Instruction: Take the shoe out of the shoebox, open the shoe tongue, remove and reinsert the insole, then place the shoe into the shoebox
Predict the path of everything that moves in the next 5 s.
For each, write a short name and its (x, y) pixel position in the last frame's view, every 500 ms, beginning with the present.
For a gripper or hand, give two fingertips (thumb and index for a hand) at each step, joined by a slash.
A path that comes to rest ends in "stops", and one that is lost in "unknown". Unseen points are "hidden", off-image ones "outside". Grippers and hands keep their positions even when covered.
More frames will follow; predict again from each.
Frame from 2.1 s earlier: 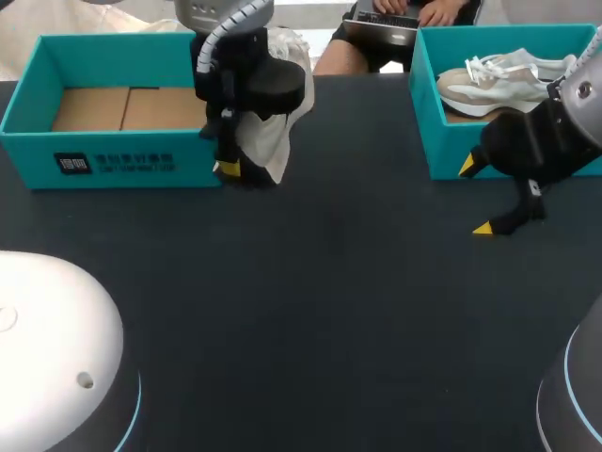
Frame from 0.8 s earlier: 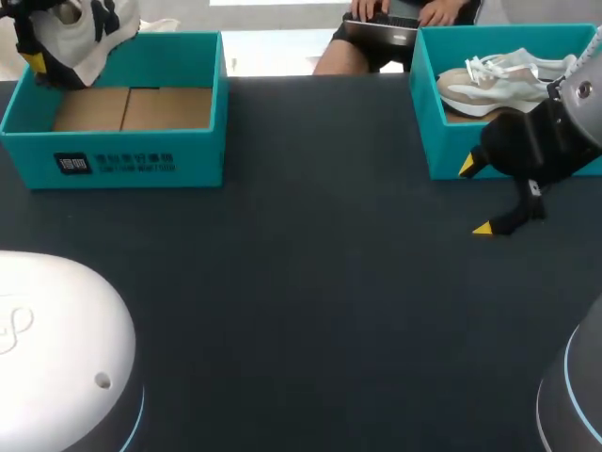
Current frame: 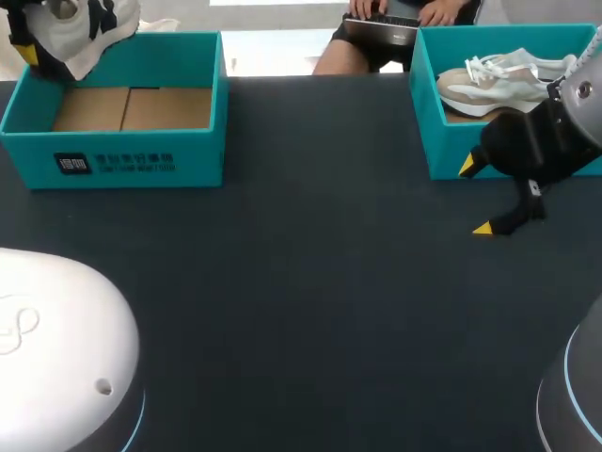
white sneaker with black logo: (81, 30) (46, 29) (48, 33) (59, 39) (66, 54) (75, 60) (91, 62) (103, 82) (109, 109) (113, 129) (114, 135)
hand on the left: (383, 13)/(368, 18) (380, 8)/(365, 10) (389, 7)/(377, 10) (401, 7)/(393, 12) (405, 6)/(400, 13) (405, 6)/(400, 13) (405, 7)/(400, 14) (407, 6)/(401, 14) stops
robot's left gripper: (41, 62)/(33, 66) (15, 61)/(9, 65) outside outside outside outside (12, 64)/(1, 63) (34, 86)/(24, 85) (39, 112)/(29, 110) (48, 143)/(39, 141) (60, 142)/(34, 137)

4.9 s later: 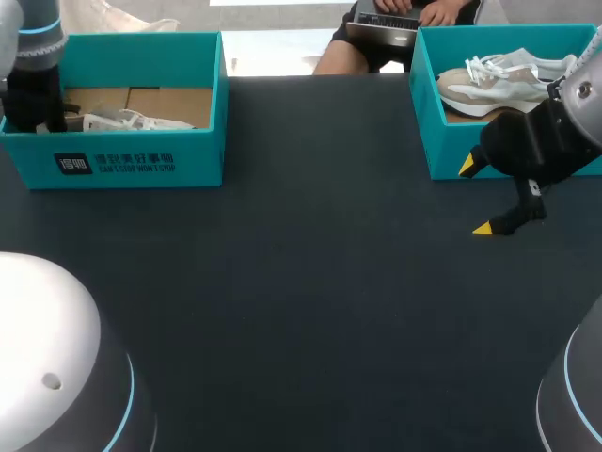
robot's left gripper: (55, 147)/(36, 143) (63, 114)/(17, 110) (55, 98)/(6, 97) (35, 89)/outside stops
robot's right gripper: (478, 235)/(465, 183) (478, 235)/(465, 183) (494, 174)/(501, 128) (496, 119)/(525, 86) (511, 99)/(553, 75) (561, 54)/outside (551, 49)/(600, 49) (548, 50)/(596, 52) (559, 57)/(581, 58) (557, 76)/(578, 76) (561, 87)/(577, 86)

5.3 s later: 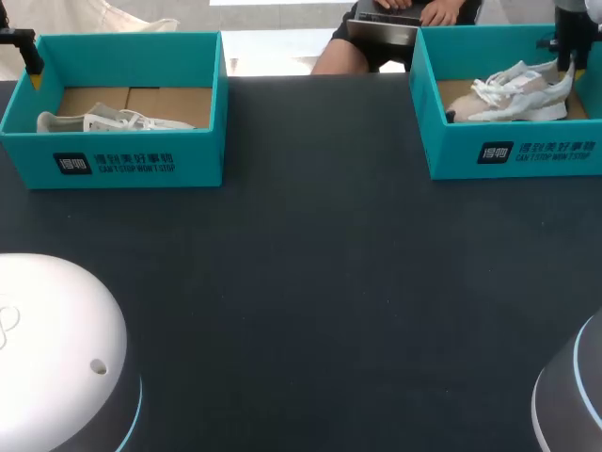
beige and white sneaker: (512, 98) (507, 77) (503, 55) (499, 47) (448, 70) (415, 96) (389, 121) (358, 169) (341, 230) (331, 271) (325, 297)
robot's right gripper: (567, 83)/(571, 83) (580, 52)/(585, 52) (577, 32)/(582, 31) (579, 23)/(584, 23) (532, 54)/(538, 53) (468, 100)/(473, 99) (469, 107)/(474, 106) (446, 154)/(451, 153) (429, 211)/(435, 211) (413, 262)/(418, 262) (403, 274)/(414, 274)

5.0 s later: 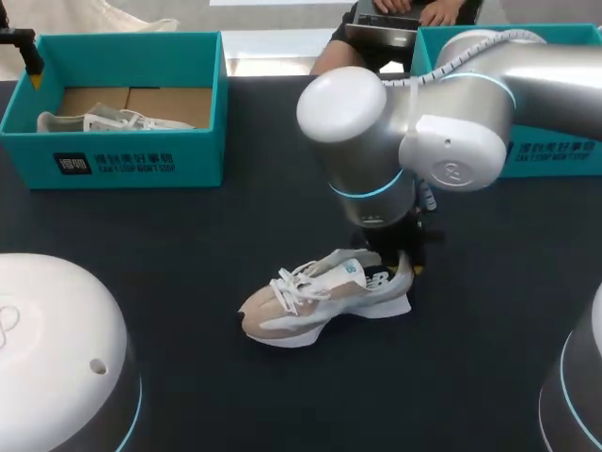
hand on the left: (410, 7)/(404, 13) (412, 8)/(404, 13) outside (410, 7)/(404, 13) (408, 7)/(402, 14) (407, 7)/(401, 14) (392, 7)/(379, 17) (388, 8)/(374, 17) stops
robot's right gripper: (403, 274)/(414, 274) (371, 241)/(422, 239) (379, 225)/(430, 204) (383, 233)/(428, 206) (398, 250)/(423, 210) (424, 266)/(429, 220) (454, 278)/(454, 229) (463, 274)/(454, 227) (460, 285)/(451, 241) (460, 284)/(451, 240) (436, 282)/(425, 240)

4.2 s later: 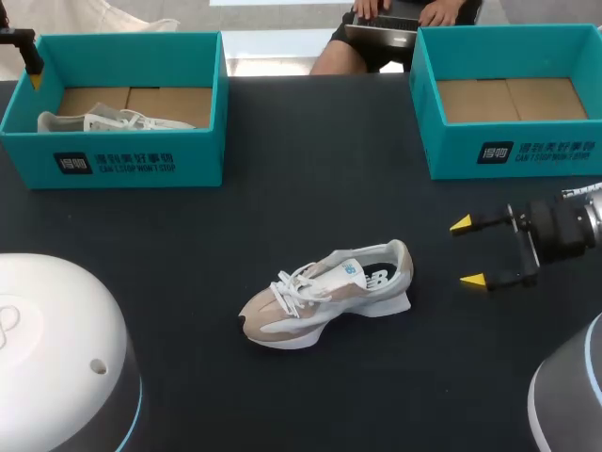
hand on the left: (388, 8)/(374, 17) (387, 8)/(374, 16) (387, 8)/(374, 15) (396, 7)/(386, 14) (407, 6)/(401, 13) stops
robot's right gripper: (460, 284)/(451, 239) (455, 287)/(446, 243) (427, 283)/(414, 242) (414, 292)/(396, 254) (400, 303)/(385, 264) (387, 308)/(374, 268) (377, 305)/(368, 267) (381, 311)/(381, 272) (392, 313)/(393, 273) (390, 314)/(389, 276) (390, 313)/(389, 275)

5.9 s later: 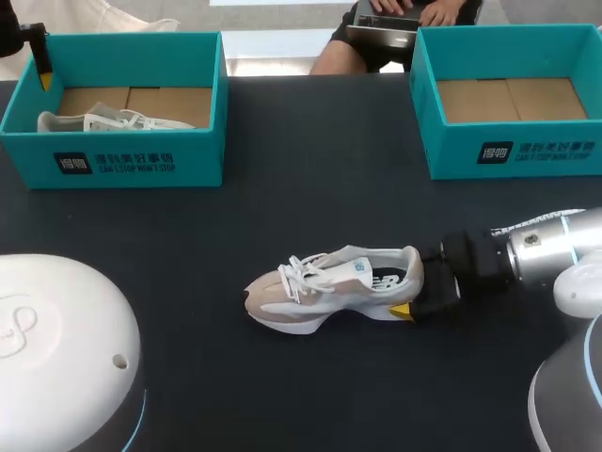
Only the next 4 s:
robot's left gripper: (41, 93)/outside (66, 103)/(23, 130) (116, 117)/(99, 156) (110, 119)/(122, 152) (135, 150)/(172, 172) (192, 208)/(245, 210) (250, 250)/(306, 251) (265, 249)/(321, 251) (281, 256)/(338, 254)

